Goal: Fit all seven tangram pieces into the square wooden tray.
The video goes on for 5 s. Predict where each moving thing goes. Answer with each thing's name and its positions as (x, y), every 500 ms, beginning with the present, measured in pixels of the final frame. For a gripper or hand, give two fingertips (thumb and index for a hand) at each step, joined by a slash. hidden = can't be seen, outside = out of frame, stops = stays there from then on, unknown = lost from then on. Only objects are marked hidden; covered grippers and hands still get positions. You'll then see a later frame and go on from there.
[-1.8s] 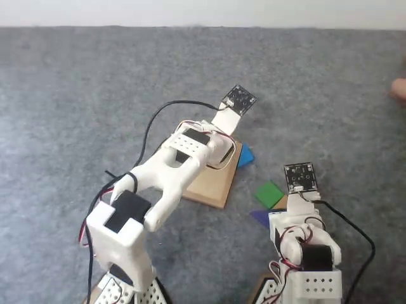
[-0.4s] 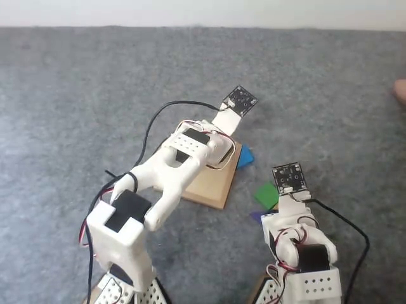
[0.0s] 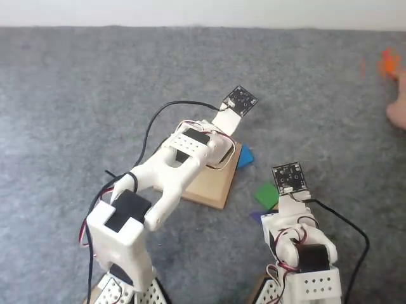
orange parallelogram: (389, 63) (284, 161) (280, 163) (280, 163) (280, 163) (280, 163) (280, 163) hidden hidden hidden (280, 163)
left gripper: (202, 146)/(210, 152) (202, 146)/(210, 152) (202, 146)/(210, 152) (177, 139)/(190, 144) (142, 150)/(155, 154) (126, 182)/(139, 185) (118, 198)/(129, 200) (116, 203)/(128, 205) stops
right gripper: (285, 215)/(298, 213) (285, 215)/(298, 213) (285, 215)/(298, 213) (285, 215)/(298, 213) (285, 215)/(298, 213) (288, 215)/(301, 213) (298, 214)/(311, 213) (290, 202)/(305, 199) (279, 188)/(295, 180) (275, 176)/(292, 166) (275, 169)/(293, 158)
human hand: (389, 113)/(393, 72) (324, 206)/(298, 166) outside outside outside outside outside outside outside outside outside

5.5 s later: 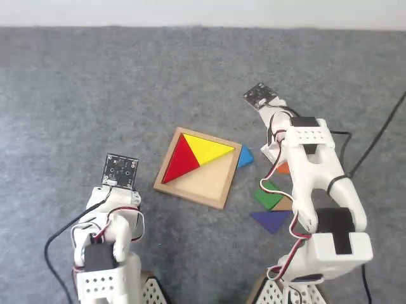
orange parallelogram: (280, 163) (279, 163) (279, 168) (278, 173) (277, 173) (277, 175) (277, 177) (279, 171) (280, 166) (273, 163) (250, 165)
right gripper: (274, 164)/(291, 154) (271, 167)/(286, 156) (279, 164)/(293, 154) (286, 164)/(297, 154) (287, 176)/(291, 159) (285, 180)/(281, 162) (285, 182)/(278, 167) (281, 176)/(282, 162) (278, 170)/(286, 158) (266, 165)/(280, 156) (241, 161)/(258, 158)

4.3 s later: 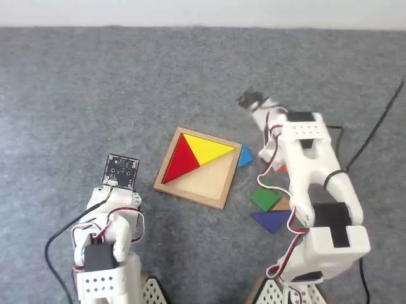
square wooden tray: (199, 167) (199, 167) (199, 167) (199, 167) (199, 167) (199, 167) (199, 167) (204, 169) (208, 172) stops
large red triangle: (181, 161) (181, 161) (181, 161) (181, 161) (181, 161) (181, 161) (181, 161) (186, 163) (190, 165) stops
large yellow triangle: (206, 149) (206, 149) (206, 149) (206, 149) (206, 149) (206, 149) (206, 149) (211, 152) (215, 154) stops
orange parallelogram: (282, 163) (259, 164) (237, 165) (217, 169) (214, 160) (221, 167) (223, 168) (227, 172) (228, 178) stops
small blue triangle: (245, 156) hidden hidden (245, 156) (245, 156) (245, 156) (245, 156) (250, 159) (254, 162) hidden hidden
right gripper: (276, 166)/(289, 156) (251, 163)/(266, 157) (226, 160)/(244, 158) (208, 163)/(225, 163) (207, 153)/(223, 156) (213, 161)/(228, 160) (214, 161)/(230, 160) (217, 165)/(233, 163) (230, 168)/(240, 166) (223, 164)/(236, 164) (219, 164)/(233, 166)

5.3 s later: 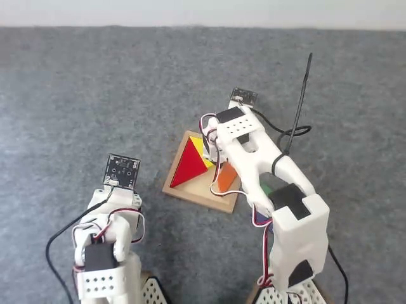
square wooden tray: (208, 172) (213, 175) (225, 182) (235, 186) (239, 188) stops
large red triangle: (190, 165) (193, 169) (206, 176) (215, 182) (219, 184) stops
large yellow triangle: (215, 154) (218, 158) (229, 163) (238, 167) (241, 168) (241, 168) (241, 168) hidden (241, 168) stops
orange parallelogram: (227, 177) (232, 189) (247, 196) (255, 198) (254, 193) (254, 193) hidden hidden (253, 194) (252, 193) (251, 196)
green square: (266, 193) (266, 193) hidden hidden (286, 196) (286, 196) hidden (286, 196) hidden hidden hidden
dark purple triangle: (271, 220) (271, 220) (278, 221) (285, 223) (291, 225) (291, 225) (291, 225) (291, 225) hidden hidden hidden
right gripper: (218, 166)/(232, 169) (223, 181)/(236, 177) (239, 187)/(250, 183) (256, 193)/(265, 188) (266, 197)/(274, 192) (240, 202)/(251, 197) (231, 216)/(242, 208) (255, 208)/(260, 194) (257, 207)/(257, 188) (255, 203)/(255, 186) (258, 205)/(257, 187)

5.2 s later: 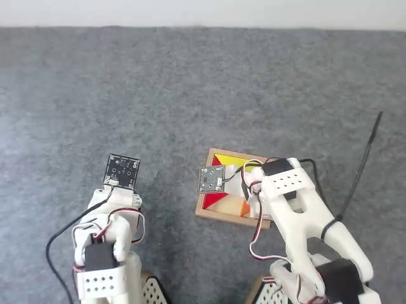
large yellow triangle: (241, 168) (241, 168) (241, 168) (241, 168) (241, 168) (241, 168) (249, 169) stops
orange parallelogram: (251, 199) hidden hidden hidden hidden (253, 203) (255, 198) (271, 224) (275, 216) (276, 213) (276, 212)
small blue triangle: hidden (283, 169) (283, 169) (283, 169) (283, 169) (283, 169) hidden hidden hidden hidden (292, 172)
right gripper: (259, 208)/(258, 189) (259, 209)/(257, 192) (259, 208)/(258, 191) (260, 217)/(258, 198) (256, 215)/(255, 197) (254, 212)/(252, 195) (256, 205)/(259, 189) (270, 229)/(277, 216) (274, 220)/(281, 208) (278, 203)/(281, 207) (284, 181)/(277, 210)

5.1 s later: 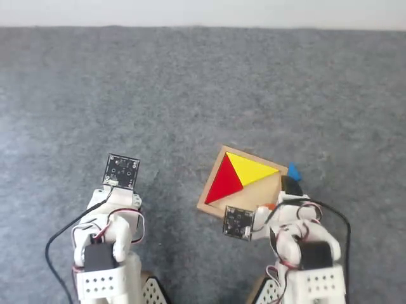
square wooden tray: (244, 189) (243, 189) (243, 189) (243, 189) (243, 189) (243, 189) (243, 189) (240, 188) (227, 183) (213, 177) (188, 170)
large red triangle: (225, 182) (224, 182) (224, 181) (223, 181) (223, 181) (223, 181) (223, 181) (221, 180) (210, 173) (199, 166) (173, 159)
large yellow triangle: (249, 169) (249, 169) (249, 169) (249, 169) (249, 169) (249, 169) (249, 169) (247, 168) (236, 165) (225, 161) (198, 153)
orange parallelogram: (276, 212) (274, 215) (272, 219) (273, 216) (288, 188) (301, 167) (308, 168) (313, 169) stops
left gripper: (116, 205)/(128, 207) (116, 205)/(128, 207) (116, 205)/(128, 207) (116, 205)/(128, 207) (116, 204)/(128, 207) (124, 203)/(137, 207) (168, 199)/(184, 207) (199, 194)/(218, 206) (181, 188)/(200, 197) (164, 181)/(182, 187) (138, 177)/(155, 181)
right gripper: (285, 177)/(277, 211) (280, 195)/(276, 211) (275, 213)/(275, 211) (274, 223)/(278, 207) (287, 198)/(296, 185) (299, 177)/(312, 167) (305, 174)/(319, 168) (309, 172)/(325, 170) stops

